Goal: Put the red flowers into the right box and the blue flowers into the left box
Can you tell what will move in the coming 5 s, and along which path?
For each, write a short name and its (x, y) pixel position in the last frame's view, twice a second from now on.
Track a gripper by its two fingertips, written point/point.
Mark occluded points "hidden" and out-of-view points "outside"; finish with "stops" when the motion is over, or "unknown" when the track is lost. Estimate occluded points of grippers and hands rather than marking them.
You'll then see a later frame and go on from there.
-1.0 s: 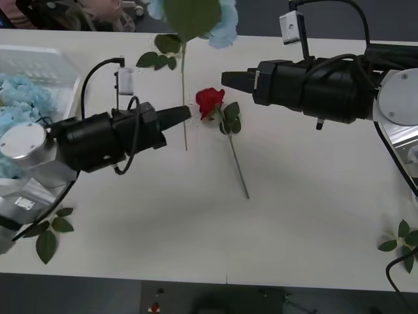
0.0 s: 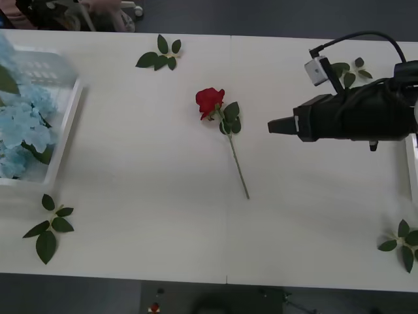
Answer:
red rose: (225, 128) (225, 128) (225, 128) (225, 128) (225, 128) (227, 128) (244, 119) (347, 85) hidden hidden hidden
robot's left gripper: outside outside outside outside (135, 125)/(118, 106) (157, 174)/(143, 147) (156, 182)/(150, 152) (159, 176)/(153, 147) stops
robot's right gripper: (270, 125)/(292, 113) (237, 123)/(267, 109) (226, 133)/(256, 120) (221, 137)/(249, 124) (219, 138)/(242, 129) (229, 142)/(236, 139) (237, 144)/(237, 144) (339, 100)/(340, 100) outside outside outside

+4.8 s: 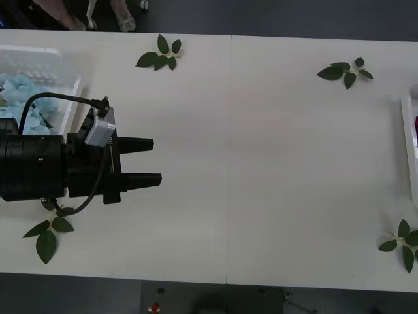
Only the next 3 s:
robot's right gripper: outside outside (348, 110)/(380, 99) (313, 142)/(314, 111) (289, 163)/(277, 123) (257, 170)/(247, 129) unknown

